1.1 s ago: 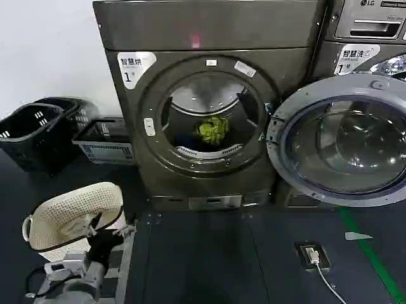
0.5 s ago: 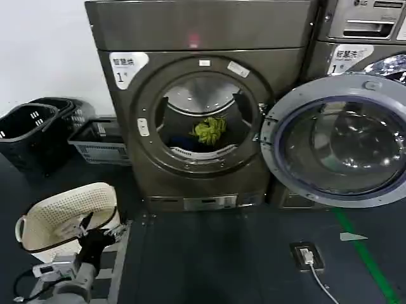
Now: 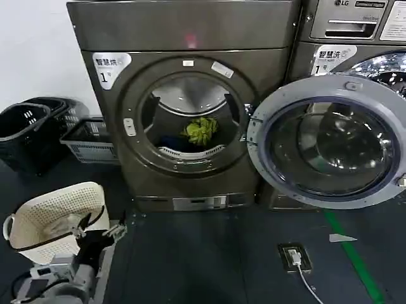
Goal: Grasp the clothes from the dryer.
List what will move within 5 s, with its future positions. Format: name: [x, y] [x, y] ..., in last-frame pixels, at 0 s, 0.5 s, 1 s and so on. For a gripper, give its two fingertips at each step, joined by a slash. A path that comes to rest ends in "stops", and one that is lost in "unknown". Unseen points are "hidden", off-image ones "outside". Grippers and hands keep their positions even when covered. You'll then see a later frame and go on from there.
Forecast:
dark blue garment: [175, 145] [162, 146] [153, 147] [147, 147] [146, 150] [143, 159] [142, 168] [141, 176] [140, 180] [140, 184] [140, 184]
left gripper: [90, 213]/[124, 212] [91, 213]/[125, 212] [91, 214]/[126, 212] [93, 213]/[127, 212] [95, 212]/[128, 210] [95, 212]/[128, 210] [97, 207]/[131, 206] [102, 199]/[136, 200] [111, 186]/[142, 187] [119, 173]/[149, 175] [137, 144]/[164, 148]

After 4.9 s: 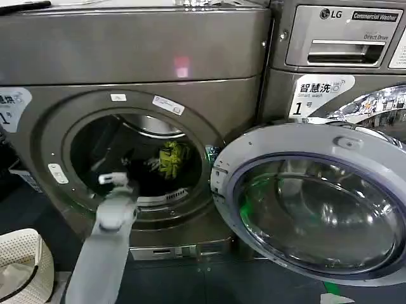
dark blue garment: [140, 184] [140, 184] [140, 184] [140, 184] [140, 184] [140, 184] [140, 184] [144, 182] [155, 175] [169, 164] [165, 155]
left gripper: [133, 149]/[160, 152] [152, 124]/[176, 130] [157, 131]/[178, 144] [150, 149]/[166, 168] [137, 166]/[148, 185] [129, 174]/[137, 189] [131, 181]/[138, 191] [141, 182]/[144, 185] [155, 168]/[158, 171] [169, 148]/[172, 150] [163, 134]/[167, 136]

